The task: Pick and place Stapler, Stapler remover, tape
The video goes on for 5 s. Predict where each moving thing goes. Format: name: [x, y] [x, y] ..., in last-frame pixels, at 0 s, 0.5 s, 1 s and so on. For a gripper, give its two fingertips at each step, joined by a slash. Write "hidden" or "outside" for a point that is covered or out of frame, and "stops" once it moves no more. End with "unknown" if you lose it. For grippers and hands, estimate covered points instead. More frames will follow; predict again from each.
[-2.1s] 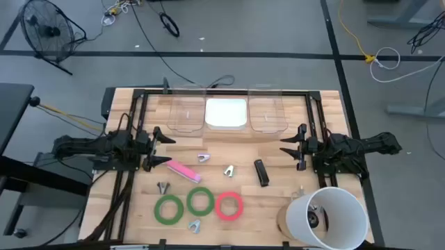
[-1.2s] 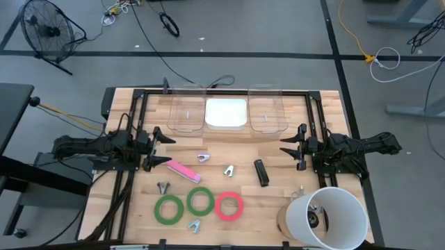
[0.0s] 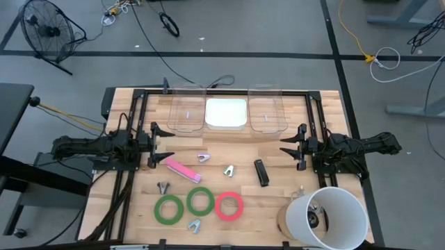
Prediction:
robot's right gripper: [280, 148]/[280, 141] [280, 148]/[280, 141] [280, 148]/[280, 140] [287, 142]/[286, 135] [278, 149]/[276, 145] [263, 166]/[262, 160] [261, 172]/[261, 166] [263, 179]/[266, 173] [263, 182]/[266, 176] [265, 178]/[269, 172] [263, 175]/[267, 170]

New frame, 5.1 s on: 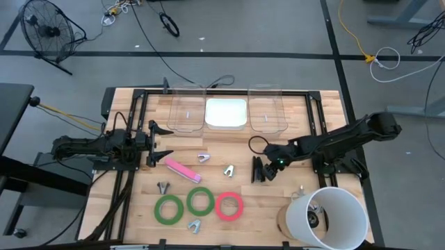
black stapler: [258, 169] [257, 170] [255, 171] [255, 171] [257, 152] [263, 125] [268, 109] stops
robot's right gripper: [263, 173]/[267, 169] [257, 173]/[262, 169] [260, 173]/[262, 172] [260, 170]/[261, 168] [260, 157]/[261, 155] [267, 122]/[269, 120] [272, 108]/[274, 107] [269, 107]/[271, 106] [271, 108]/[272, 106] [268, 104]/[270, 102] [271, 104]/[272, 102]

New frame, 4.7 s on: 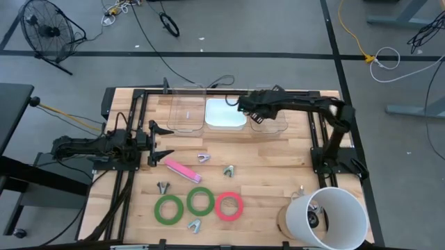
robot's right gripper: [269, 103]/[270, 101] [271, 105]/[272, 103] [271, 108]/[273, 104] [268, 109]/[271, 103] [265, 100]/[267, 97] [243, 132]/[244, 128] [238, 154]/[240, 150] [233, 167]/[233, 164] [231, 180]/[231, 171] stops

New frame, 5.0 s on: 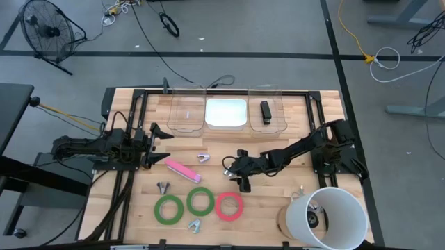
mint green staple remover: [229, 171] [229, 171] [232, 170] hidden hidden hidden hidden hidden hidden hidden [237, 112]
robot's right gripper: [230, 180]/[230, 169] [231, 175]/[232, 166] [231, 171]/[231, 171] [225, 168]/[225, 167] [221, 138]/[221, 138] [218, 110]/[218, 110] [220, 103]/[220, 103] [222, 101]/[223, 99] [216, 112]/[218, 108] [219, 148]/[220, 140] [228, 176]/[228, 166]

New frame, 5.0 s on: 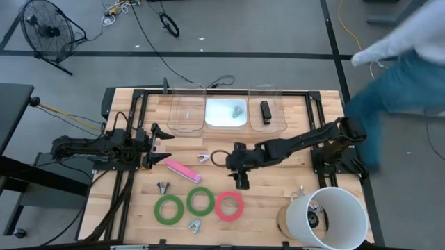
red tape roll: [229, 206] [229, 206] [229, 206] [229, 206] [229, 207] [234, 208] [233, 188] [227, 161] [225, 153] [219, 145] [210, 135]
robot's left gripper: [175, 138]/[171, 154] [175, 138]/[171, 154] [175, 138]/[171, 154] [175, 138]/[172, 155] [175, 138]/[172, 155] [175, 138]/[172, 155] [174, 135]/[172, 151] [172, 131]/[170, 148] [172, 130]/[170, 146] [170, 125]/[170, 141] [171, 123]/[170, 138]
robot's right gripper: [228, 176]/[228, 166] [233, 191]/[233, 179] [233, 198]/[233, 187] [233, 204]/[233, 193] [233, 203]/[233, 195] [233, 199]/[233, 197] [234, 179]/[234, 176] [230, 150]/[231, 148] [227, 142]/[228, 139] [224, 138]/[224, 136] [211, 124]/[212, 121]

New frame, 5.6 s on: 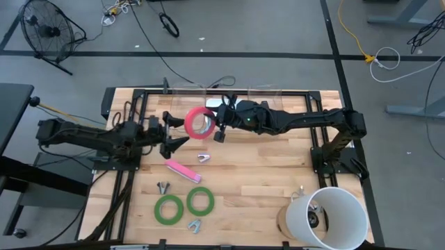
red tape roll: [200, 123] [200, 118] [200, 115] [192, 106] [185, 100] [189, 105] [190, 107] [190, 109] [191, 111] stops
robot's left gripper: [189, 121]/[189, 137] [198, 117]/[201, 127] [198, 118]/[200, 122] [190, 106]/[193, 109] [182, 99]/[185, 101] [189, 108]/[191, 110] [190, 111]/[192, 113] [183, 105]/[191, 109] [184, 103]/[192, 108] [183, 101]/[191, 106] [196, 113]/[197, 121]
robot's right gripper: [205, 112]/[206, 110] [206, 110]/[207, 108] [208, 108]/[210, 102] [222, 99]/[228, 91] [224, 126]/[227, 118] [224, 133]/[227, 126] stops

